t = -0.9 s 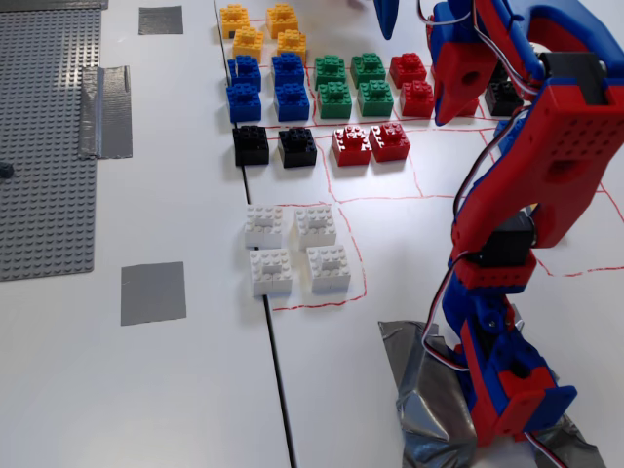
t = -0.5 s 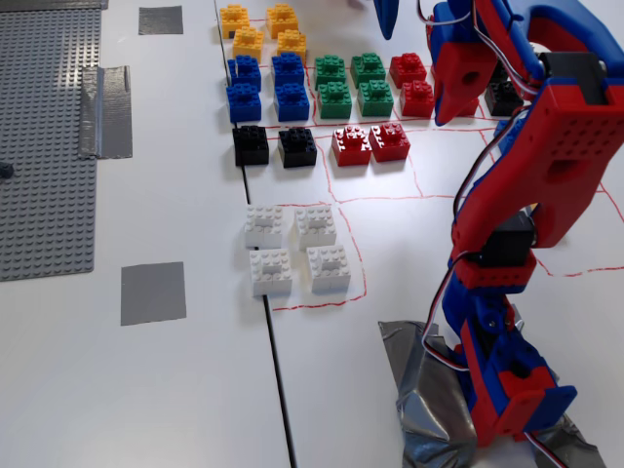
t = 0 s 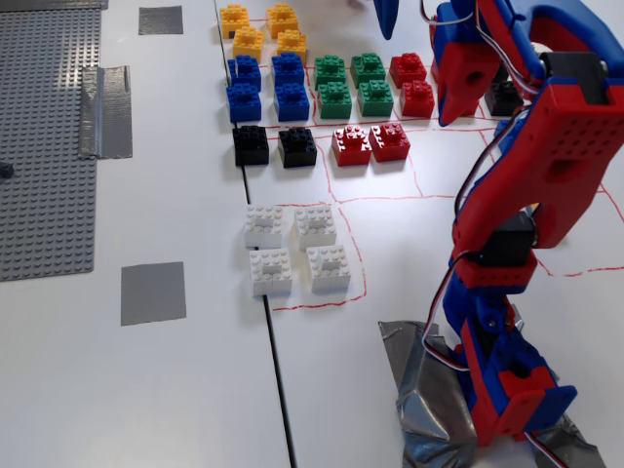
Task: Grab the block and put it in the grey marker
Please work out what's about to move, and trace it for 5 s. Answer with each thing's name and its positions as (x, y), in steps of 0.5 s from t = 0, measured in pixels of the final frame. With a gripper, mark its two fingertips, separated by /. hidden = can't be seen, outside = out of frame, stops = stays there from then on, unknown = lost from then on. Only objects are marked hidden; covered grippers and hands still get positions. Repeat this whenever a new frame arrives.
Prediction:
yellow block: (548, 210) hidden hidden hidden (548, 210) (548, 210) (548, 210) (546, 203) (543, 197) (521, 184) (423, 141)
red and blue gripper: (443, 125)/(446, 105) (496, 129)/(497, 107) (526, 149)/(525, 124) (552, 172)/(550, 142) (564, 201)/(556, 168) (562, 217)/(553, 184) (560, 217)/(551, 190) (557, 211)/(546, 186) (553, 205)/(540, 181) (531, 193)/(515, 171) (434, 160)/(407, 140)

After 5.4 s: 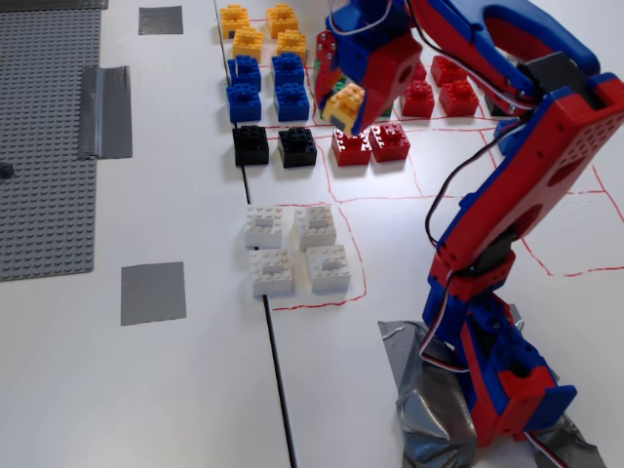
yellow block: (344, 107) (236, 164) (171, 221) (145, 265) (140, 282) (142, 284) (150, 288) (153, 289) (156, 284) stops
red and blue gripper: (356, 134)/(321, 115) (255, 189)/(207, 174) (195, 243)/(143, 232) (170, 283)/(120, 276) (164, 297)/(114, 291) (166, 300)/(116, 293) (175, 303)/(126, 296) (176, 304)/(94, 290) (178, 281)/(92, 266) (224, 203)/(161, 187) (270, 126)/(231, 108)

